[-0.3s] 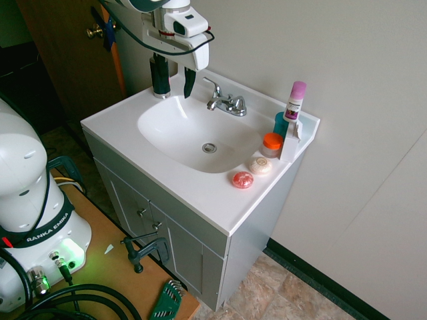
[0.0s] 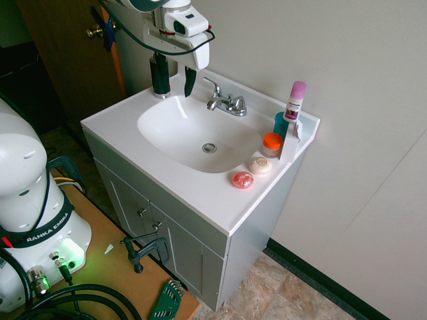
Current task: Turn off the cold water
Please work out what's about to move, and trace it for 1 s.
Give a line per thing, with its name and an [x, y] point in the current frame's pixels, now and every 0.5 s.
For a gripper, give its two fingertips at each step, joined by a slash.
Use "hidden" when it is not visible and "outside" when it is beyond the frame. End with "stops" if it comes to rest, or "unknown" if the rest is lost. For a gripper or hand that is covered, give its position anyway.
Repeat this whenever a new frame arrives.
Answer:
robot gripper: [165, 87]/[186, 97] [209, 82]/[227, 93] [227, 98]/[244, 107]

